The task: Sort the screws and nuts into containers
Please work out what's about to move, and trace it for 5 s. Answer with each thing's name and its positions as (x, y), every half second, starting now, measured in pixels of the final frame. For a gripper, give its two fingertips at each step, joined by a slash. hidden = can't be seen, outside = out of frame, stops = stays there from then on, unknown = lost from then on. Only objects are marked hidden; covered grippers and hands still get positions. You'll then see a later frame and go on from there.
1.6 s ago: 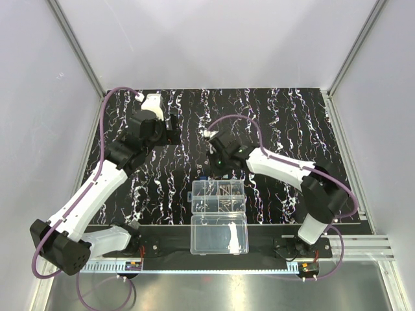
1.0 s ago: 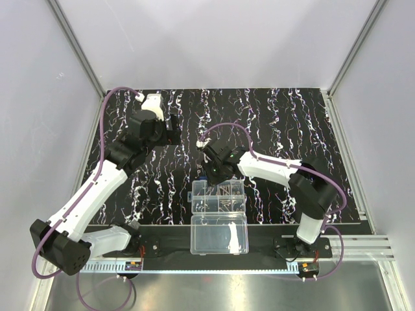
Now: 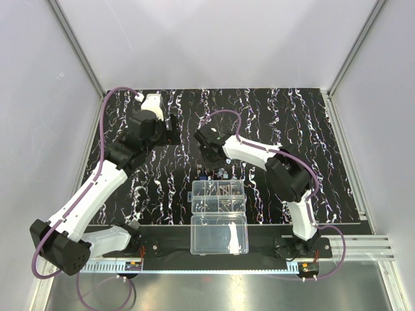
robot's left gripper: (156, 130)/(180, 131) (156, 130)/(180, 131) (156, 130)/(180, 131) (156, 130)/(180, 131) (156, 130)/(180, 131) (156, 130)/(180, 131) (157, 130)/(181, 131) (158, 130)/(182, 131) (151, 131)/(176, 131) (147, 130)/(172, 129) (147, 130)/(172, 129)
robot's right gripper: (210, 170)/(215, 169) (206, 169)/(211, 168) (209, 170)/(213, 169) (210, 171)/(212, 170) (211, 171)/(211, 171) (208, 159)/(208, 159) (214, 182)/(214, 182) (210, 186)/(215, 184) (199, 166)/(205, 164) (197, 162)/(201, 161) (195, 166)/(199, 166)

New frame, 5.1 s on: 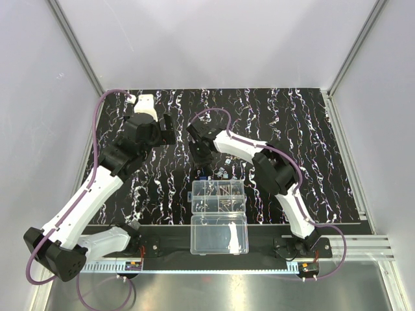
small hex nut: (199, 166) (199, 166) (199, 166) hidden hidden hidden hidden (211, 189) stops
robot's right gripper: (195, 168)/(199, 167) (197, 166)/(200, 166) (197, 166)/(200, 165) (199, 166)/(199, 166) (199, 158)/(199, 158) (215, 178)/(215, 178) (211, 184)/(211, 184) (205, 181)/(213, 178) (201, 154)/(210, 152) (218, 164)/(228, 161) (217, 165)/(227, 163)

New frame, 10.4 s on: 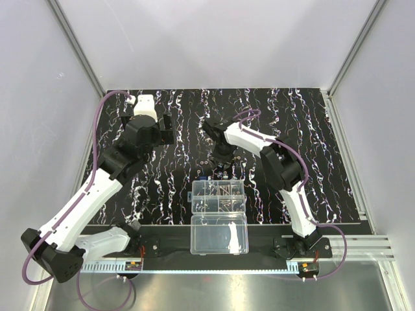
square silver nut: (220, 166) (222, 166) (223, 164) hidden hidden hidden hidden (199, 187) stops
robot's left gripper: (142, 128)/(168, 127) (142, 128)/(168, 128) (142, 128)/(168, 128) (142, 128)/(168, 128) (130, 128)/(157, 123) (129, 129)/(155, 123) (131, 129)/(156, 123) (131, 128)/(156, 123) (132, 128)/(158, 122) stops
robot's right gripper: (219, 166)/(225, 168) (222, 165)/(224, 166) (223, 165)/(226, 165) (211, 165)/(214, 164) (200, 181)/(203, 180) (199, 189)/(201, 188) (195, 190)/(203, 187) (217, 160)/(227, 159) (224, 175)/(234, 174) (223, 176)/(230, 175) (225, 176)/(229, 176)

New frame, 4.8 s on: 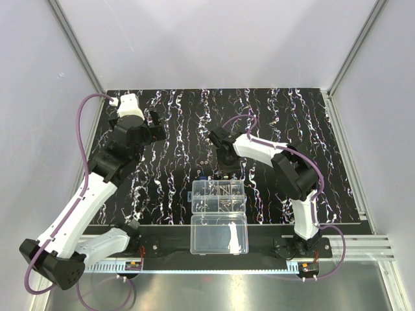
square silver nut: (226, 176) (227, 176) hidden hidden (200, 190) stops
robot's left gripper: (134, 129)/(160, 124) (134, 129)/(160, 124) (133, 128)/(158, 123) (124, 128)/(150, 121) (123, 127)/(148, 120) (122, 126)/(148, 119) (125, 126)/(150, 119) (129, 126)/(154, 120) (136, 128)/(161, 123) stops
robot's right gripper: (224, 176)/(230, 176) (225, 176)/(228, 176) (217, 159)/(220, 159) (196, 181)/(199, 180) (198, 187)/(201, 186) (193, 188)/(204, 184) (213, 157)/(226, 155) (223, 154)/(237, 153) (224, 158)/(236, 158) (224, 161)/(234, 160) (227, 159)/(232, 159)

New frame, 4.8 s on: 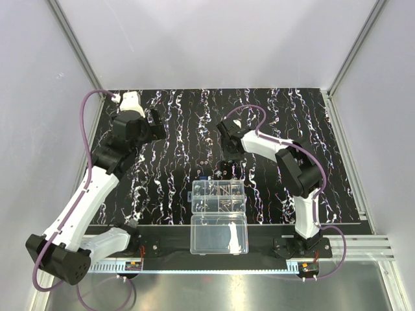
square silver nut: (230, 161) (231, 161) hidden hidden hidden hidden hidden (200, 186) stops
robot's right gripper: (227, 159)/(234, 159) (226, 160)/(233, 159) (229, 161)/(232, 160) (229, 163)/(232, 163) (203, 178)/(205, 177) (199, 187)/(201, 186) (194, 186)/(205, 180) (230, 160)/(242, 159) (230, 170)/(241, 169) (230, 175)/(239, 176) (233, 178)/(238, 179)

